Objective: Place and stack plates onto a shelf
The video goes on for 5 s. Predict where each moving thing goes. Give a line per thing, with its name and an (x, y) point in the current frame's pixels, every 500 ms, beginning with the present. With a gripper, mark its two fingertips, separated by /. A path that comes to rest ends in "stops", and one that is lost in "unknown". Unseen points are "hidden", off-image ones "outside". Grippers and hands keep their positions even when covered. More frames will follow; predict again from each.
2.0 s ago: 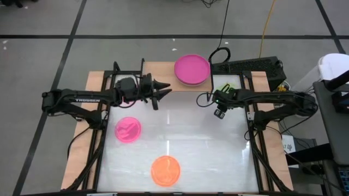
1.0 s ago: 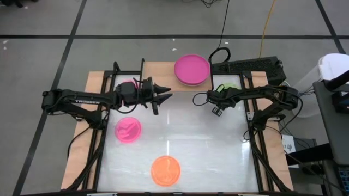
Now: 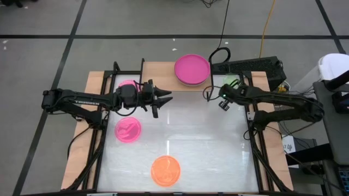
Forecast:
green translucent plate: (231, 83) (228, 73) (211, 67) (178, 71) (160, 77) stops
robot's left gripper: (172, 92)/(173, 97) (171, 90)/(173, 95) (160, 77)/(161, 82) (151, 74)/(153, 79) (150, 73)/(152, 78) (151, 75)/(153, 80) (151, 75)/(153, 80) (152, 76)/(153, 81) (152, 80)/(154, 85) (143, 79)/(147, 82) (134, 89)/(138, 93)
robot's right gripper: (229, 93)/(229, 93) (224, 85)/(224, 85) (207, 78)/(207, 78) (176, 82)/(176, 82) (161, 90)/(161, 90) (160, 86)/(160, 86) (159, 83)/(159, 83) (159, 84)/(159, 81) (167, 97)/(166, 93) (193, 114)/(193, 109) (201, 117)/(201, 111)

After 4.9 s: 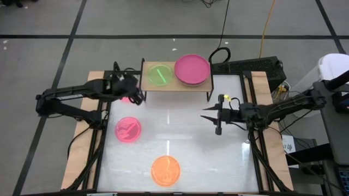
robot's left gripper: (136, 84)/(140, 87) (130, 100)/(133, 104) (129, 106)/(132, 110) (130, 117)/(132, 121) (136, 119)/(137, 123) (132, 123)/(133, 128) (132, 125)/(133, 129) (132, 125)/(133, 127) (132, 125)/(133, 127) (132, 127)/(132, 127) (138, 124)/(138, 124)
robot's right gripper: (200, 115)/(201, 110) (202, 122)/(202, 117) stops

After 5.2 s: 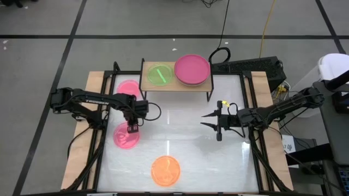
pink translucent plate: (126, 136) (126, 136) (128, 131) (133, 132) (133, 132) (133, 132) (133, 132) (133, 132) (133, 131) (142, 118) (148, 85)
robot's left gripper: (135, 122)/(135, 124) (133, 123)/(133, 125) (131, 125)/(131, 128) (136, 121)/(136, 124) (141, 128)/(141, 131) (134, 149)/(135, 153) (136, 143)/(136, 146) (135, 143)/(136, 146) (133, 143)/(133, 144) (139, 133)/(139, 133) (147, 97)/(147, 97)

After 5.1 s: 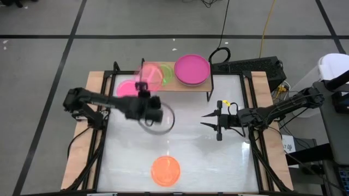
pink translucent plate: (149, 77) (163, 67) (158, 71) stops
robot's left gripper: (149, 91)/(149, 91) (162, 80)/(162, 80) (157, 81)/(157, 81) (156, 82)/(156, 83) (156, 79)/(157, 84) (158, 76)/(159, 82) (154, 96)/(156, 102) (149, 98)/(151, 103) stops
robot's right gripper: (200, 122)/(201, 117) (200, 122)/(201, 117) (200, 122)/(201, 117) (200, 122)/(201, 117) (200, 122)/(201, 117) (200, 122)/(201, 117) (199, 137)/(198, 132) (189, 154)/(187, 149) (182, 163)/(179, 161) (179, 165)/(176, 163) (179, 168)/(177, 167)

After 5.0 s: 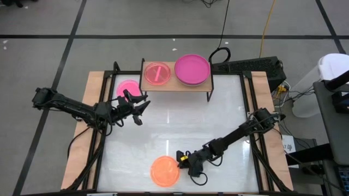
orange translucent plate: (165, 171) (164, 171) (163, 172) (158, 173) (158, 173) (158, 173) (157, 166) (156, 154) (156, 117) (158, 75) (156, 68)
robot's left gripper: (148, 96)/(151, 101) (148, 96)/(151, 101) (148, 96)/(151, 101) (149, 96)/(151, 102) (149, 96)/(151, 101) (149, 96)/(151, 101) (149, 96)/(151, 101) (149, 96)/(151, 101) (148, 96)/(151, 101) (146, 92)/(148, 97) (145, 90)/(148, 94)
robot's right gripper: (179, 168)/(177, 167) (178, 167)/(177, 166) (177, 168)/(175, 167) (173, 163)/(173, 163) (172, 161)/(170, 159) (173, 168)/(169, 167) (171, 167)/(168, 166) (169, 162)/(169, 162) (165, 128)/(165, 128) (165, 86)/(165, 86) (161, 79)/(161, 79)

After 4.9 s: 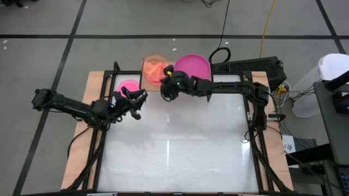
robot's left gripper: (145, 90)/(147, 94) (145, 90)/(148, 94) (145, 90)/(148, 94) (147, 93)/(150, 97) (149, 94)/(152, 99) (149, 94)/(152, 99) (142, 99)/(146, 104) (133, 99)/(137, 103) (131, 101)/(133, 105) (131, 99)/(134, 103) (131, 100)/(132, 102)
robot's right gripper: (161, 79)/(161, 79) (161, 80)/(161, 79) (162, 83)/(161, 79) (166, 92)/(165, 86) (187, 113)/(185, 107) (203, 121)/(203, 115) (210, 124)/(210, 117) stops

